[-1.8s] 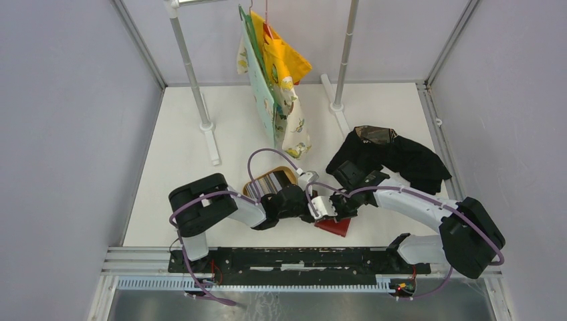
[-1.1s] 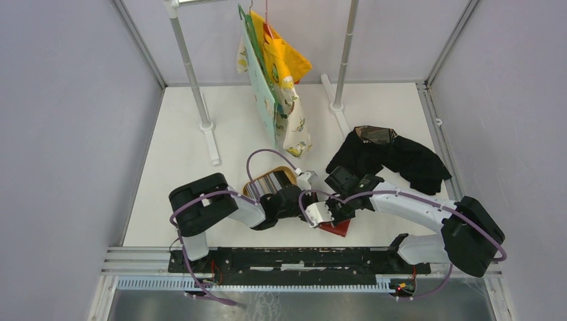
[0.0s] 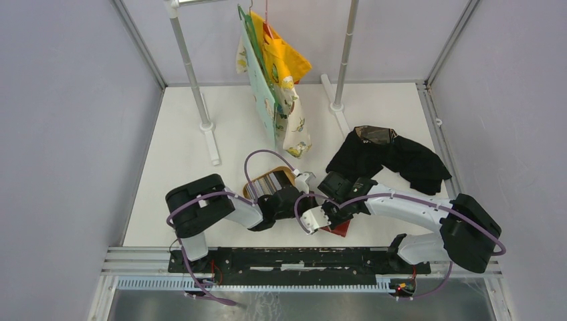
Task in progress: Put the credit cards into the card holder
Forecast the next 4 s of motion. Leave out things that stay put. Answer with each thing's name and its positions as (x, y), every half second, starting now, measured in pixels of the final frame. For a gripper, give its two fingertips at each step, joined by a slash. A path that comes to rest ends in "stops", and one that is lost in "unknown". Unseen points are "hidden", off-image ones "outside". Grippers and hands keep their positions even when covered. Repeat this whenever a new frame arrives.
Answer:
robot's left gripper: (327, 216)/(327, 216) (327, 216)/(327, 216) (328, 215)/(328, 215) (328, 216)/(328, 216) (327, 212)/(327, 212) (303, 178)/(320, 187) (273, 162)/(294, 169) (264, 168)/(284, 176) (259, 170)/(279, 178)
robot's right gripper: (335, 219)/(335, 219) (338, 224)/(333, 213) (333, 217)/(333, 217) (334, 219)/(334, 219) (343, 206)/(342, 196) (353, 147)/(372, 124) stops

